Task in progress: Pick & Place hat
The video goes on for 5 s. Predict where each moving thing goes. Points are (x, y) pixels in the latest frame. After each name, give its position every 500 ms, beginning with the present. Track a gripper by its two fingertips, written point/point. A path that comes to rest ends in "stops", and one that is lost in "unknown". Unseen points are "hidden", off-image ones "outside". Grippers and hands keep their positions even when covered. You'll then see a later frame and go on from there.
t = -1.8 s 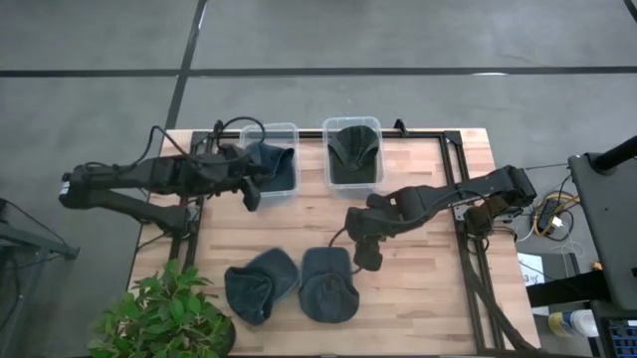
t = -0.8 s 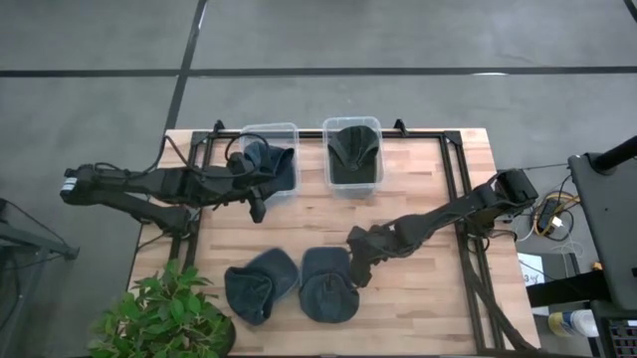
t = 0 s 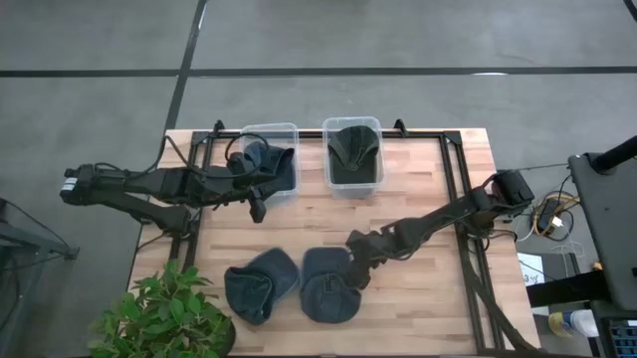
blue denim cap: (329, 285) (342, 294) (345, 276) (337, 252) (335, 241) (340, 234) (338, 222) (336, 211) (332, 192) (322, 143) (317, 133)
robot's left gripper: (274, 173)/(279, 182) (274, 174)/(279, 182) (282, 187)/(285, 196) (297, 198)/(299, 207) (310, 207)/(312, 216) (311, 206)/(313, 214) (316, 208)/(318, 215) (318, 205)/(318, 205) (305, 179)/(306, 179) (270, 135)/(270, 135) (239, 119)/(239, 120)
robot's right gripper: (348, 274)/(354, 264) (348, 270)/(349, 269) (353, 255)/(353, 254) (353, 231)/(353, 230) (351, 219)/(351, 219) (354, 213)/(355, 213) (348, 214)/(348, 213) (346, 209)/(346, 208) (350, 197)/(354, 186) (353, 192)/(359, 179) (339, 165)/(346, 152)

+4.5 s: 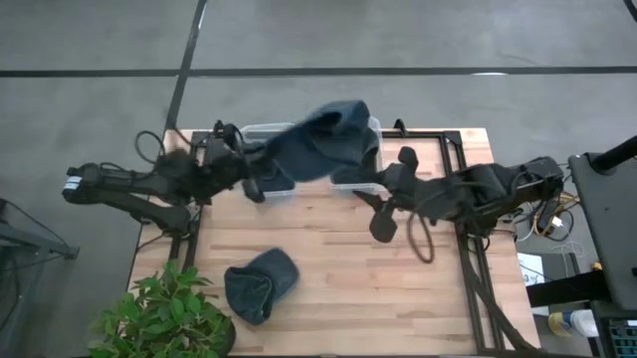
blue denim cap: (322, 143) (317, 133) (312, 123) (307, 113) (304, 128) (304, 136) (298, 136) (288, 133) (278, 130) (273, 136) (272, 148)
robot's left gripper: (270, 135)/(270, 135) (239, 119)/(239, 120) (243, 117)/(243, 117) (248, 121)/(248, 121) (256, 127)/(257, 129) (245, 123)/(251, 134) (250, 139)/(257, 152) (246, 152)/(252, 164) (239, 150)/(244, 162) stops
robot's right gripper: (353, 192)/(359, 179) (339, 165)/(346, 152) (307, 167)/(313, 153) (309, 154)/(312, 149) (316, 155)/(316, 155) (318, 150)/(318, 150) (323, 147)/(324, 147) (322, 150)/(322, 150) (303, 154)/(303, 154) (288, 158)/(289, 158) (292, 162)/(293, 162)

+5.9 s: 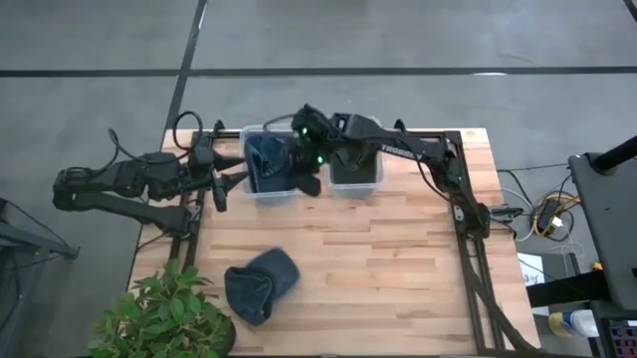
blue denim cap: (260, 285) (260, 285) (260, 285) (260, 285) (260, 285) (260, 285) (259, 285) (262, 278) (271, 258) (283, 228) (290, 192)
robot's left gripper: (241, 156)/(245, 166) (245, 159)/(250, 170) (245, 160)/(250, 170) (248, 164)/(253, 174) (250, 167)/(254, 178) (252, 169)/(257, 179) (254, 169)/(259, 180) (254, 169)/(258, 180) (255, 170)/(259, 180) (257, 168)/(261, 177) (247, 151)/(247, 160)
robot's right gripper: (285, 188)/(285, 179) (295, 252)/(290, 244) (280, 260)/(274, 250) (273, 253)/(268, 237) (303, 280)/(296, 267) (302, 290)/(295, 277) (296, 288)/(291, 276) (294, 283)/(294, 283) (299, 283)/(299, 283) (306, 257)/(306, 257) (320, 217)/(320, 216)

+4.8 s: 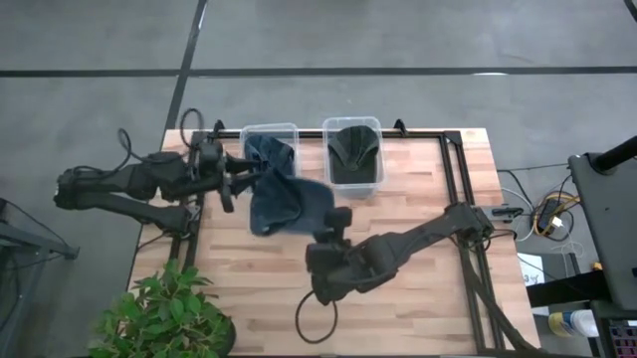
blue denim cap: (289, 204) (292, 173) (295, 143) (296, 126) (294, 129) (292, 132) (281, 135) (271, 138) (264, 140) (263, 141) (272, 149)
robot's left gripper: (254, 158)/(257, 167) (247, 154)/(247, 163) (265, 167)/(264, 176) (276, 159)/(275, 166) (281, 151)/(281, 156) (285, 149)/(286, 154) (286, 152)/(286, 153) (276, 149)/(276, 149) (250, 144)/(250, 144) (252, 149)/(252, 149) (258, 157)/(258, 157)
robot's right gripper: (315, 235)/(315, 235) (324, 187)/(324, 187) (324, 164)/(324, 164) (317, 162)/(317, 162) (316, 163)/(316, 163) (313, 173)/(313, 172) (309, 180)/(309, 180) (305, 188)/(307, 182) (321, 209)/(326, 199) (325, 225)/(330, 213) (328, 226)/(331, 215)

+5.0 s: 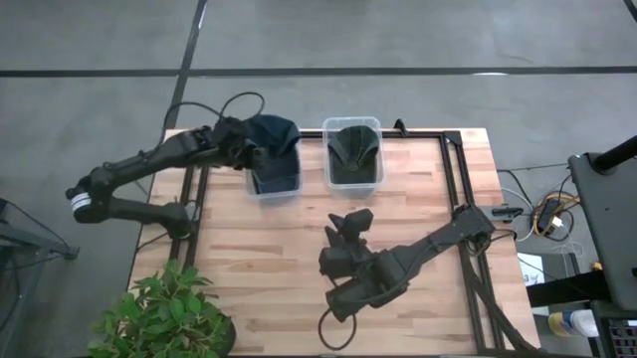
blue denim cap: (272, 149) (273, 154) (274, 160) (275, 165) stops
robot's left gripper: (258, 157)/(258, 157) (258, 177)/(259, 177) (255, 164)/(262, 165) (246, 155)/(255, 158) (233, 156)/(236, 158) (234, 163)/(234, 163) (229, 181)/(229, 181) (231, 194)/(231, 194) (231, 190)/(231, 190) (243, 200)/(243, 200) (249, 199)/(249, 199)
robot's right gripper: (328, 226)/(331, 215) (328, 224)/(332, 213) (328, 224)/(332, 213) (332, 225)/(335, 215) (347, 215)/(347, 215) (357, 226)/(357, 226) (386, 238)/(386, 238) (380, 224)/(380, 224) (394, 217)/(394, 217) (399, 221)/(399, 221) (398, 222)/(398, 221)

